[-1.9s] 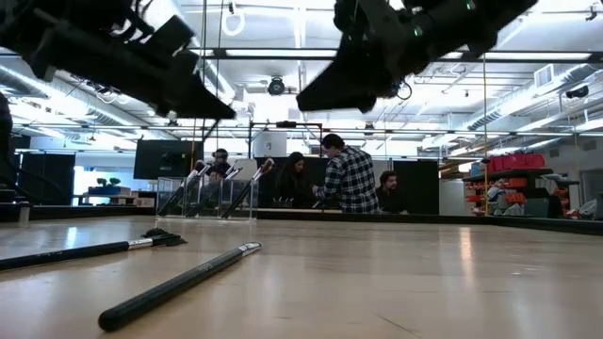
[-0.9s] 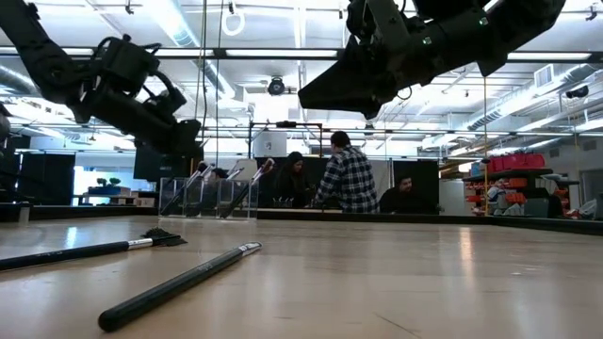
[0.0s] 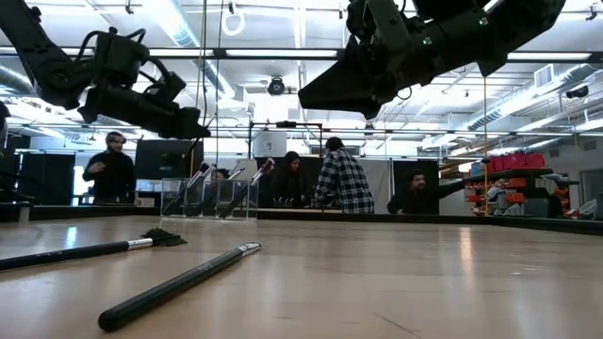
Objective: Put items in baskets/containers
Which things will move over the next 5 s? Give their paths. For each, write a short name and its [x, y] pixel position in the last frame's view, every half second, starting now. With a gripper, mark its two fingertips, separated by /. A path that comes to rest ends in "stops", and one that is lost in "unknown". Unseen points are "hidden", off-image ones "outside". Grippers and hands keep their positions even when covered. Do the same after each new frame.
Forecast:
thin black makeup brush: [200, 136] [197, 162] [192, 173] [182, 190] [182, 190] [182, 190] [182, 190] [182, 190] hidden hidden [182, 190]
black fan makeup brush: [90, 250] [90, 250] [90, 250] [90, 250] [90, 250] [90, 250] [90, 250] [102, 246] [142, 239] [173, 234] [147, 234]
robot's left gripper: [209, 134]/[210, 134] [208, 157]/[209, 157] [200, 171]/[202, 172] [203, 144]/[210, 146] [217, 117]/[215, 121] [186, 129]/[176, 135] [130, 225]/[117, 225] [138, 255]/[138, 266] [190, 247]/[192, 258] [205, 261]/[204, 262] [183, 250]/[179, 255]
robot's right gripper: [299, 97]/[301, 103] [299, 96]/[301, 102] [299, 95]/[301, 101] [299, 95]/[301, 101] [302, 101]/[303, 107] [303, 105]/[304, 111] stops

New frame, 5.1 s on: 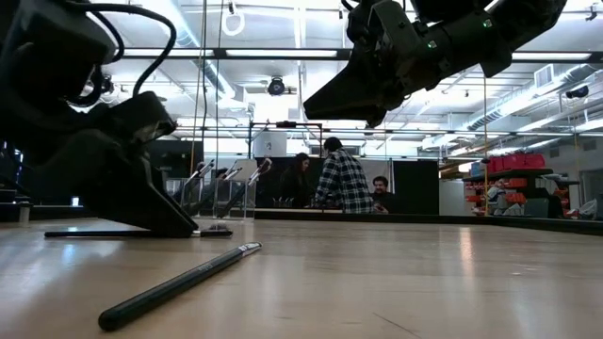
black fan makeup brush: [139, 234] [139, 234] [139, 234] [156, 221] [231, 160] [269, 113] [266, 115] [268, 117] [273, 109] [278, 93] [273, 106]
robot's left gripper: [178, 250]/[171, 257] [158, 253]/[148, 260] [153, 263]/[149, 266] [174, 243]/[173, 244] [267, 151]/[267, 151] [295, 105]/[296, 106] [290, 106]/[291, 107] [290, 105]/[291, 106] [291, 107]/[295, 109] [227, 156]/[237, 163] [165, 221]/[176, 224]
robot's right gripper: [305, 108]/[306, 114] [303, 103]/[304, 110] [301, 99]/[303, 106] [310, 119]/[311, 125] [342, 158]/[343, 167] [319, 96]/[319, 118] [315, 93]/[317, 106] [315, 93]/[315, 97] [314, 91]/[314, 92] [310, 104]/[310, 104] [278, 71]/[278, 71]

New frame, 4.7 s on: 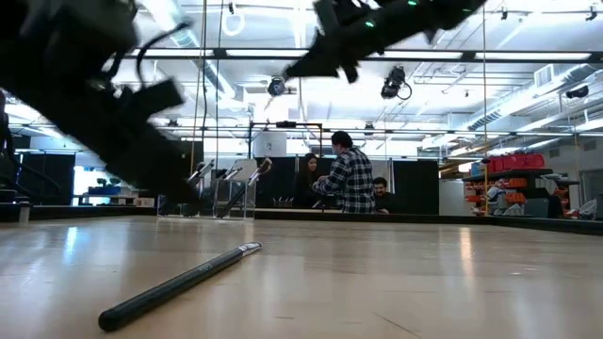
black fan makeup brush: [280, 87] [268, 119] [257, 152] [245, 185] stops
small-tipped black and silver makeup brush: [181, 284] [181, 284] [181, 284] [181, 284] [181, 284] [181, 284] [181, 284] [181, 284] [187, 277] [202, 262] [214, 252]
robot's left gripper: [194, 188]/[204, 198] [167, 218]/[178, 219] [170, 212]/[181, 213] [171, 212]/[182, 212] [171, 212]/[182, 212] [175, 209]/[185, 208] [254, 170]/[260, 165] [290, 185]/[305, 176] [223, 251]/[252, 254] [215, 255]/[240, 272] [242, 256]/[256, 271]
robot's right gripper: [291, 76]/[291, 76] [267, 94]/[267, 94] [261, 133]/[262, 133] [260, 146]/[262, 147] [260, 143]/[266, 147] [258, 80]/[262, 83] [330, 120]/[331, 120] [402, 129]/[402, 129] [416, 101]/[416, 102] [421, 89]/[420, 91] [421, 89]/[420, 90]

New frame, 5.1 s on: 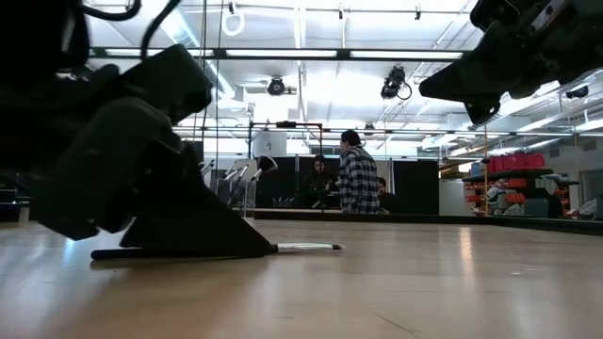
small-tipped black and silver makeup brush: [217, 250] [228, 250] [238, 250] [297, 182] [310, 130] [320, 99] [326, 107] [337, 140] [334, 146] [262, 106] [226, 102]
robot's left gripper: [246, 261]/[258, 277] [247, 293]/[247, 305] [271, 278]/[271, 279] [334, 176]/[336, 176] [364, 86]/[367, 86] [359, 82]/[362, 83] [356, 84]/[364, 85] [369, 134]/[396, 131] [383, 123]/[385, 123] [287, 99]/[289, 98] [230, 90]/[231, 89]
robot's right gripper: [421, 89]/[420, 90] [421, 88]/[420, 90] [439, 105]/[437, 107] [446, 204]/[436, 213] [396, 100]/[385, 131] [372, 56]/[365, 81] [367, 73]/[367, 74] [371, 91]/[371, 91] [373, 96]/[372, 97] [386, 84]/[384, 90] [405, 101]/[402, 108]

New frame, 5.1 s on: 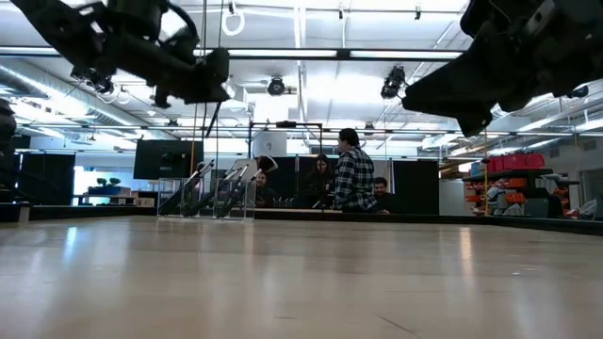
small-tipped black and silver makeup brush: [220, 104] [218, 155] [210, 177] [211, 190] stops
robot's left gripper: [228, 96]/[229, 96] [229, 141]/[231, 141] [228, 158]/[230, 158] [224, 159]/[230, 160] [238, 91]/[242, 90] [245, 79]/[246, 77] [245, 79]/[246, 78] [244, 81]/[246, 79] [244, 83]/[245, 82] [220, 67]/[220, 67] [182, 75]/[182, 75]
robot's right gripper: [405, 96]/[403, 104] [405, 94]/[402, 102] [405, 93]/[402, 102] [405, 95]/[402, 103] [450, 78]/[442, 87] [490, 56]/[490, 56] [487, 92]/[486, 92] [476, 107]/[476, 107] [490, 108]/[489, 109] stops

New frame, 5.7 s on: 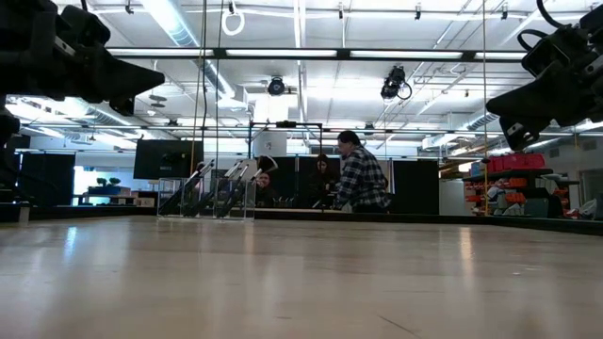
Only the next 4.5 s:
robot's right gripper: [490, 107]/[488, 108] [490, 105]/[488, 107] [490, 105]/[488, 107] [482, 83]/[481, 84] stops

